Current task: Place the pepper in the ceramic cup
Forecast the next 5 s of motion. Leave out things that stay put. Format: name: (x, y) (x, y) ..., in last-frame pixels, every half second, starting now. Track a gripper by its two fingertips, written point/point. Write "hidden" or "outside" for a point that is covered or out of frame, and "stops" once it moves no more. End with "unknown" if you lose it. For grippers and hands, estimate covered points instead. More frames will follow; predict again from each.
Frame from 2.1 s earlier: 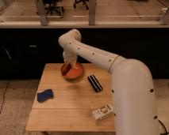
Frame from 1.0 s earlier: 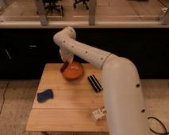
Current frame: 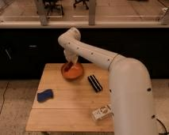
dark red pepper: (69, 67) (71, 66) (73, 65) (77, 64) (81, 63) (83, 63) (87, 64) (91, 64) (94, 63) (97, 62) (101, 62)
robot's right gripper: (72, 64)/(71, 63) (74, 63)/(72, 62) (77, 62)/(75, 61) (80, 61)/(79, 61) (85, 60)/(84, 59) (87, 61)/(86, 60) (92, 62)/(90, 61) (96, 62)/(94, 61) (99, 60)/(97, 59) (101, 60)/(100, 59) (104, 61)/(103, 60)

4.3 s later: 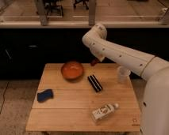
dark red pepper: (95, 62) (100, 62) (104, 63) (109, 63) (115, 62) (120, 64) (123, 65) (125, 67) (125, 68) stops
robot's right gripper: (100, 60)/(99, 59) (103, 60)/(102, 59) (108, 61)/(107, 60) (114, 61)/(113, 60) (121, 61)/(120, 60) (126, 63)/(125, 61) (129, 64)/(128, 63) (131, 66)/(130, 64) (131, 67)/(130, 66) (130, 67)/(129, 66) (129, 67)/(128, 66)

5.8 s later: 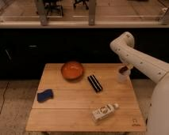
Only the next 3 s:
dark red pepper: (124, 69) (123, 70) (123, 70) (123, 72) (123, 73) stops
robot's right gripper: (129, 68)/(128, 67) (128, 69)/(126, 67) (132, 74)/(124, 64) (133, 75)/(122, 62) (133, 75)/(123, 62) (134, 75)/(124, 62) (135, 76)/(125, 62)

